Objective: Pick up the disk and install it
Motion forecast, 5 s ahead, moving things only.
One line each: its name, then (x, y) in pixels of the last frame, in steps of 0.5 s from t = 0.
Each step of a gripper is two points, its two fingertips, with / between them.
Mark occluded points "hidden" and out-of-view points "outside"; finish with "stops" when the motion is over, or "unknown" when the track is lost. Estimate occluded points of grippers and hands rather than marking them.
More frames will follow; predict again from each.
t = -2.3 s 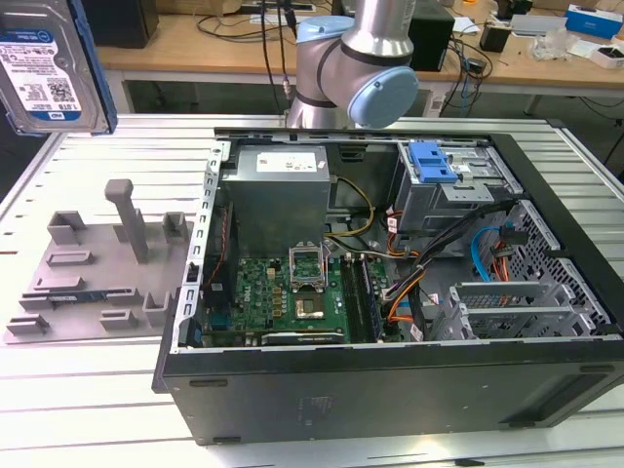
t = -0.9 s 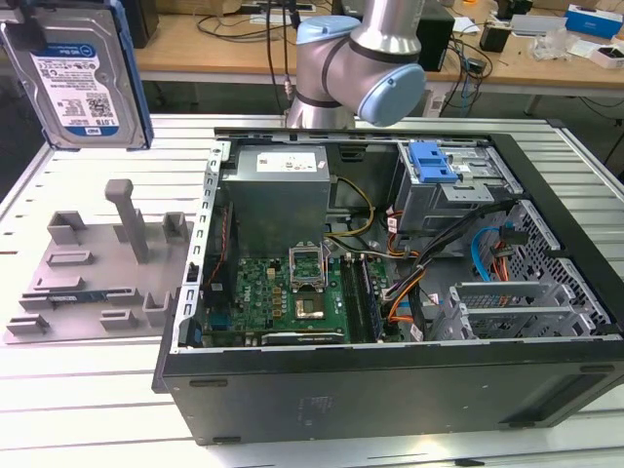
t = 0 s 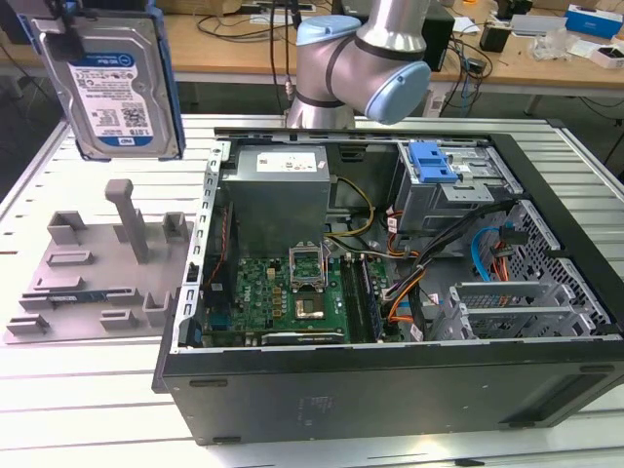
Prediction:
hard disk in blue caddy: (113, 88) (128, 92) (146, 97) (168, 103) (190, 110) (206, 115) (218, 121) (236, 128) (255, 136) (274, 143) (286, 150)
gripper: (74, 46)/(65, 59) (93, 51)/(85, 63) (110, 55)/(103, 68) (130, 60)/(124, 73) (157, 67)/(152, 81) (173, 73)/(169, 88) (186, 78)/(183, 94) (203, 85)/(200, 101) (219, 90)/(218, 107) (240, 97)/(239, 114) (251, 104)/(251, 122)

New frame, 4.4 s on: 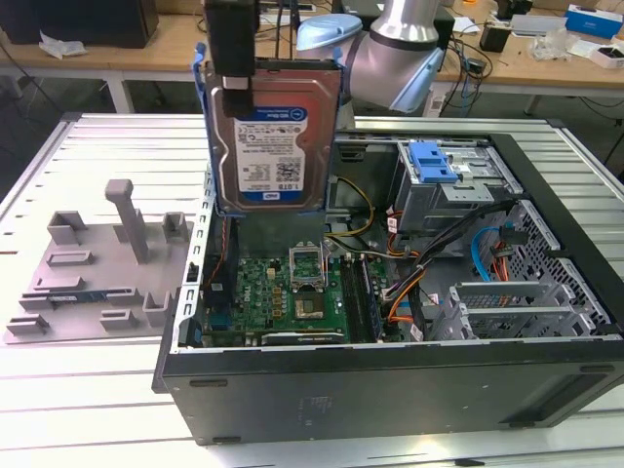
hard disk in blue caddy: (271, 141) (283, 149) (295, 156) (311, 163) (340, 171) (369, 179) (394, 186) (402, 189) (410, 191) stops
gripper: (237, 96)/(236, 113) (251, 103)/(251, 121) (255, 110)/(254, 128) (275, 117)/(276, 137) (308, 126)/(311, 146) (335, 133)/(340, 154) (367, 141)/(375, 163) (376, 144)/(384, 165) stops

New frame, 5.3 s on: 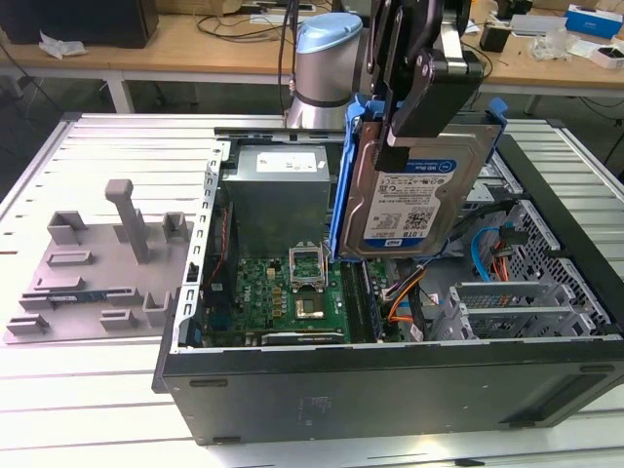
hard disk in blue caddy: (410, 190) (410, 191) (410, 192) (410, 192) (415, 194) (423, 196) (445, 201) (467, 207) (489, 212) (510, 217) (532, 221)
gripper: (379, 144)/(387, 166) (379, 144)/(386, 167) (380, 146)/(385, 169) (380, 146)/(385, 169) (381, 147)/(386, 169) (391, 150)/(397, 172) (405, 153)/(412, 177) (431, 159)/(439, 183) (455, 164)/(466, 189) (486, 168)/(498, 193) (517, 172)/(532, 197)

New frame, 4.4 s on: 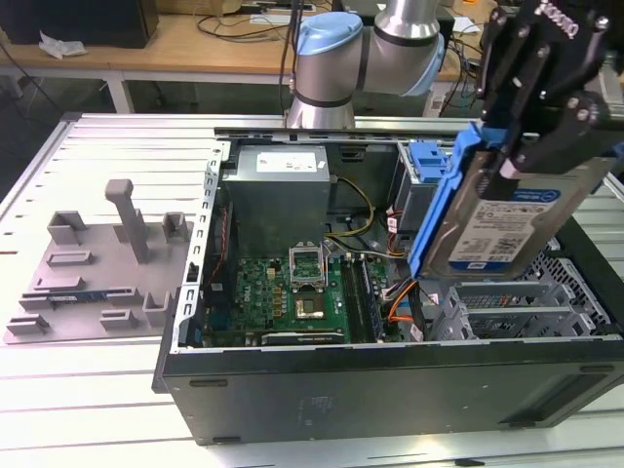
hard disk in blue caddy: (506, 216) (528, 220) (550, 223) (563, 226) (563, 227) (563, 228) (562, 229) (561, 231) (560, 232) stops
gripper: (478, 168)/(490, 192) (510, 171)/(525, 196) (536, 174)/(551, 199) (548, 176)/(564, 201) (548, 176)/(564, 201) (547, 179)/(563, 204) (544, 181)/(561, 206) (543, 183)/(560, 208) (542, 184)/(559, 209) stops

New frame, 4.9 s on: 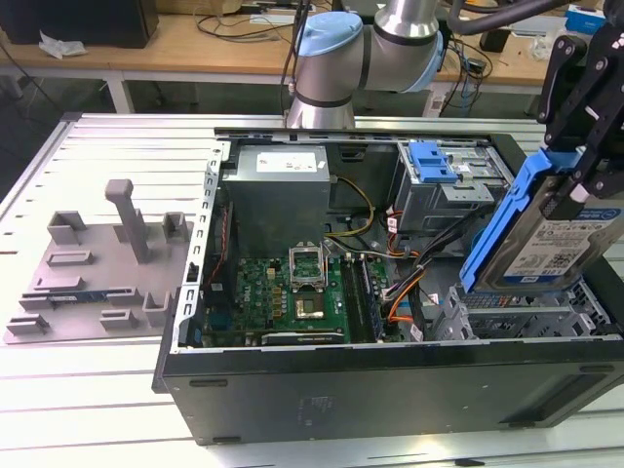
hard disk in blue caddy: (558, 235) (556, 237) (555, 239) (554, 242) (553, 244) (551, 247) (549, 250) (544, 257) (540, 263) (531, 275) (514, 294)
gripper: (540, 187)/(557, 212) (539, 189)/(555, 214) (538, 191)/(554, 216) (537, 194)/(553, 219) (537, 196)/(553, 221) (536, 200)/(552, 225) (534, 204)/(549, 230) (531, 210)/(546, 235) (526, 219)/(540, 244) (522, 226)/(536, 251) (519, 235)/(532, 260)

